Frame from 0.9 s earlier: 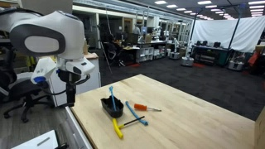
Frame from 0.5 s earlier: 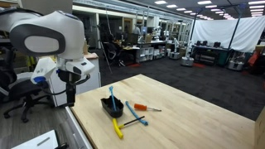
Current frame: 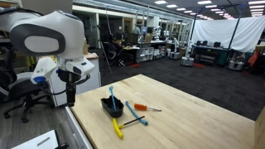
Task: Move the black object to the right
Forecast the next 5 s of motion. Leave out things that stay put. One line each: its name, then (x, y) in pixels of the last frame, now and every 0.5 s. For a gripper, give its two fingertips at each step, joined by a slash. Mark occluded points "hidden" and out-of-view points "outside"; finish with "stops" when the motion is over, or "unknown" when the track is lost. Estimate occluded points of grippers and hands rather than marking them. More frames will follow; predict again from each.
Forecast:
gripper: (73, 105)/(72, 92) (73, 105)/(72, 92) (73, 105)/(72, 92) (73, 105)/(72, 92) (73, 105)/(73, 92) (84, 103)/(82, 91) (100, 106)/(97, 94) (110, 104)/(106, 94) (119, 110)/(114, 99) (125, 122)/(121, 110) (126, 129)/(123, 117)

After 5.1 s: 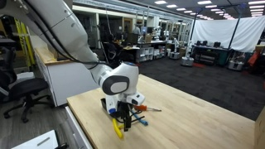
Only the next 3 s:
black T-handle hex key with yellow grip: (125, 125) (125, 125) (125, 126) (132, 123) (145, 132) (142, 139) (139, 147)
gripper: (126, 130)/(123, 119) (126, 130)/(124, 124) (126, 128)/(125, 126) (132, 125)/(132, 123) (145, 134)/(144, 132) outside/(144, 147) outside/(144, 147)

